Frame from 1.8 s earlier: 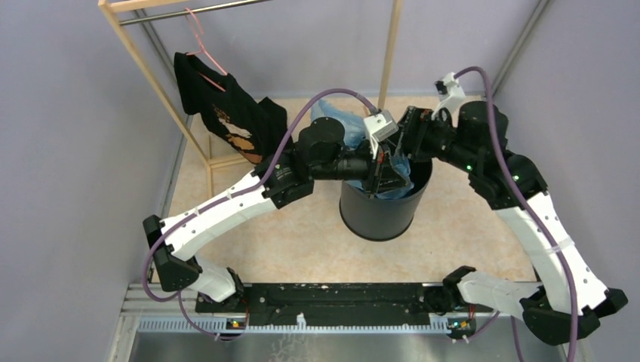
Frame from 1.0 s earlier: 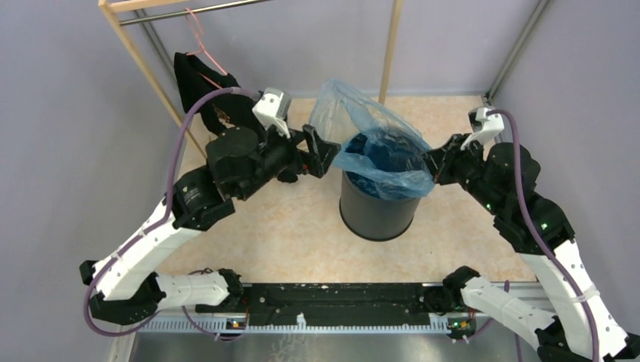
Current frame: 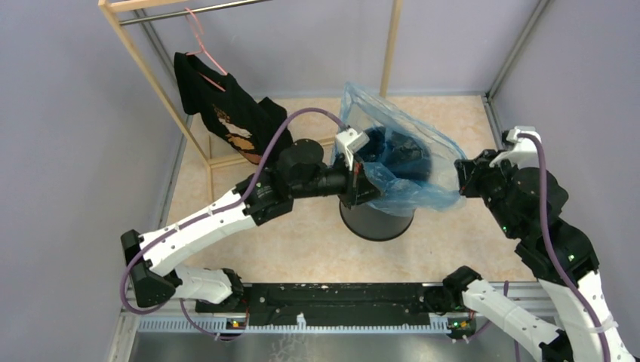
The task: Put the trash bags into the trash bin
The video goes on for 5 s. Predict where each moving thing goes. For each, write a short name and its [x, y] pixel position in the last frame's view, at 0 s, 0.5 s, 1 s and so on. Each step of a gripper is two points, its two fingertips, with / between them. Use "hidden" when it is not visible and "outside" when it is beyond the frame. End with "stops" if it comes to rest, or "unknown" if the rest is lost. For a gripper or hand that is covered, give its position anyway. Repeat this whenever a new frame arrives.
blue plastic trash bag: [395, 158] [392, 153] [398, 158] [401, 165] [401, 183] [385, 164] [385, 158] [387, 157] [386, 156] [387, 161] [389, 167]
robot's left gripper: [384, 191]/[384, 191] [308, 122]/[343, 131] [322, 130]/[351, 138] [358, 159]/[358, 159] [354, 195]/[354, 195] [361, 137]/[361, 137] [338, 138]/[338, 138] [331, 132]/[346, 136] [331, 118]/[347, 121] [335, 116]/[335, 116] [333, 139]/[333, 139]
robot's right gripper: [455, 159]/[455, 159] [463, 161]/[463, 161] [466, 164]/[466, 164] [477, 170]/[477, 170] [437, 159]/[437, 159] [418, 140]/[418, 140] [425, 142]/[431, 142] [420, 137]/[436, 137] [430, 139]/[430, 139] [440, 140]/[440, 140] [423, 148]/[439, 148]

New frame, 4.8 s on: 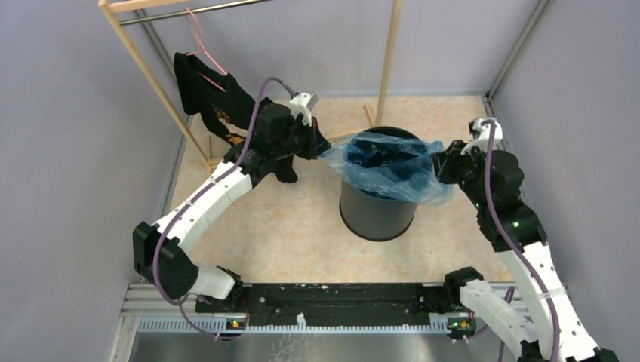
robot's left gripper: [330, 144]/[330, 144] [333, 138]/[333, 138] [335, 124]/[335, 124] [338, 123]/[338, 123] [339, 122]/[339, 122] [335, 134]/[335, 134] [330, 163]/[330, 163] [328, 176]/[328, 176] [330, 175]/[330, 175] [332, 185]/[332, 185] [330, 189]/[330, 189]
robot's right gripper: [431, 153]/[435, 153] [415, 147]/[442, 145] [405, 132]/[428, 127] [398, 126]/[413, 122] [400, 122]/[400, 122] [406, 125]/[406, 125] [414, 126]/[436, 127] [434, 158]/[458, 167] [446, 161]/[448, 162] [432, 200]/[432, 200] [423, 203]/[423, 203]

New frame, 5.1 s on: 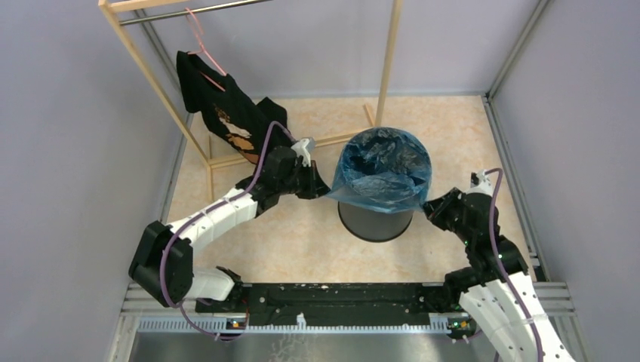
blue plastic trash bag: [382, 171] [383, 176] [383, 181] [383, 184] [383, 185] [383, 185] [383, 185] [383, 185] [384, 181] [383, 177] [383, 174]
robot's left gripper: [330, 190]/[330, 190] [337, 193]/[337, 193] [334, 209]/[334, 209] [337, 201]/[337, 201] [336, 203]/[336, 203] [336, 204]/[336, 204] [335, 203]/[335, 203] [335, 203]/[335, 203] [336, 200]/[336, 200] [328, 198]/[331, 199] [319, 191]/[326, 193]
robot's right gripper: [422, 203]/[422, 203] [421, 208]/[421, 208] [421, 203]/[421, 203] [425, 216]/[426, 216] [430, 133]/[454, 139] [367, 173]/[379, 170] [379, 194]/[383, 193] [377, 199]/[377, 199] [370, 202]/[372, 201] [362, 208]/[370, 205] [360, 205]/[375, 199]

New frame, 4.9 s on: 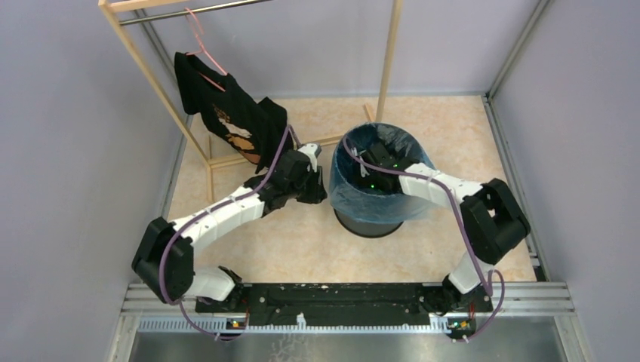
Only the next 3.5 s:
blue plastic trash bag: [382, 174] [385, 173] [385, 173] [385, 173] [401, 177] [443, 194] [456, 199] [458, 199]
dark grey trash bin: [376, 180] [376, 180] [376, 180] [376, 180] [395, 183] [438, 199] [449, 204] [449, 204]
robot's left gripper: [320, 194]/[327, 195] [317, 190]/[324, 191] [315, 188]/[325, 190] [314, 175]/[331, 176] [331, 160]/[351, 161] [380, 189]/[400, 196] [328, 144]/[359, 155] [194, 101]/[229, 110]
robot's right gripper: [359, 208]/[373, 203] [358, 185]/[377, 178] [363, 161]/[387, 154] [440, 155]/[471, 158] [425, 164]/[452, 166] [440, 169]/[467, 165] [453, 167]/[480, 161] [496, 138]/[526, 129]

